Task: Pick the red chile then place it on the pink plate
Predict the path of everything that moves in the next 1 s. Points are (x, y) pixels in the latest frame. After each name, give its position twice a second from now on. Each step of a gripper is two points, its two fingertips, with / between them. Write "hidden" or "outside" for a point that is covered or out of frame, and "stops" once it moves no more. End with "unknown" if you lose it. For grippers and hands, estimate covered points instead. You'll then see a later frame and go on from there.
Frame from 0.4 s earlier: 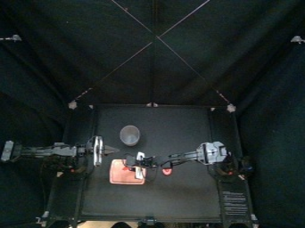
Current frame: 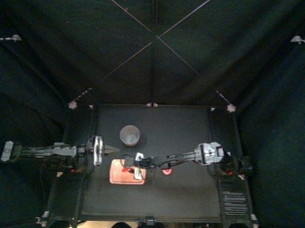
red chile pepper: (128, 170) (127, 163) (127, 163)
right gripper: (129, 168)/(128, 172) (140, 149)/(138, 157) (157, 147)/(156, 153)

